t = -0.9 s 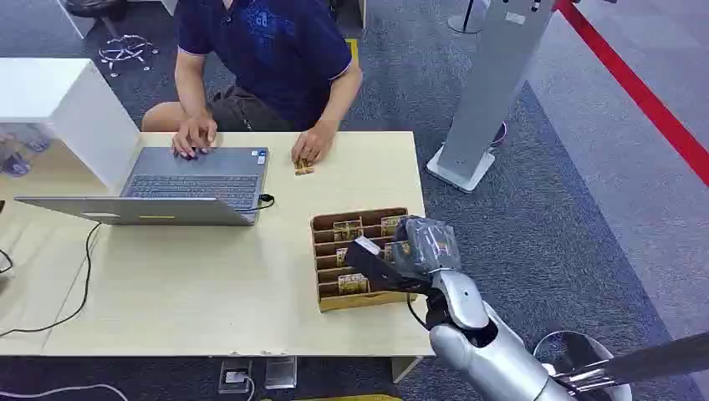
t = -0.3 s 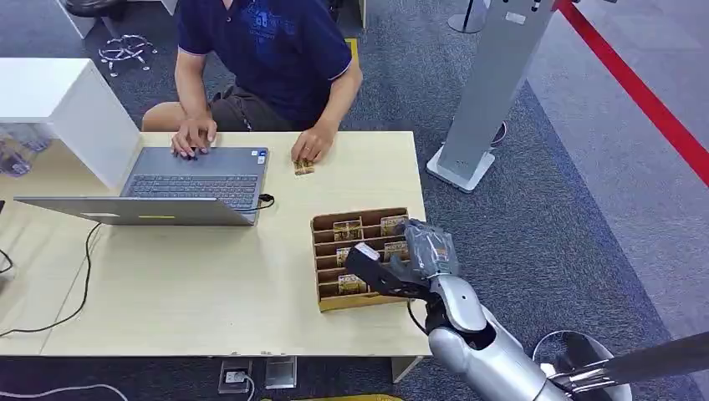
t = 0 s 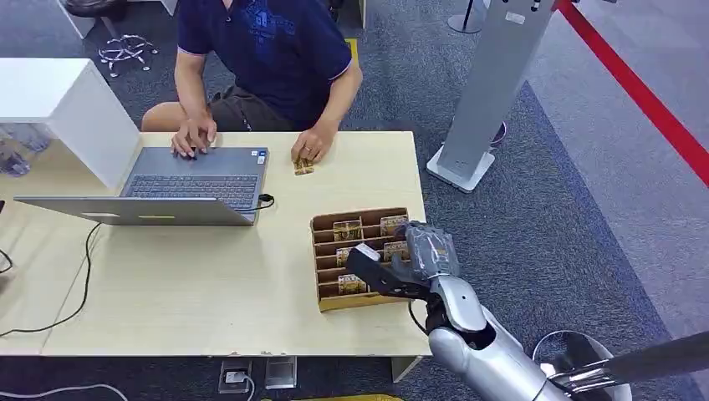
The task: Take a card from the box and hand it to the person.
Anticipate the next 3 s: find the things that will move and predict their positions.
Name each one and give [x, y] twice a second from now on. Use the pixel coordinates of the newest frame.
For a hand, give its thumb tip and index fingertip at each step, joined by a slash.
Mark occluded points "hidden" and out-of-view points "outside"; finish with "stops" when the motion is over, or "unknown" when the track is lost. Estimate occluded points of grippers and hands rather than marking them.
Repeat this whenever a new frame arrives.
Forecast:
gold hotel card: [397, 251] [398, 254] [398, 253] [397, 249] [394, 241] [375, 209] [342, 171]
robot hand: [395, 256]/[400, 231] [399, 255]/[399, 244] [400, 254]/[400, 246] [399, 251]/[399, 243] [394, 243]/[395, 236] [377, 211]/[378, 203] [347, 172]/[349, 164]
human hand on the right: [294, 158]/[298, 164] [294, 158]/[298, 163] [294, 158]/[298, 163] [294, 158]/[298, 163] [294, 157]/[298, 163] [310, 142]/[314, 149] [338, 147]/[347, 157]

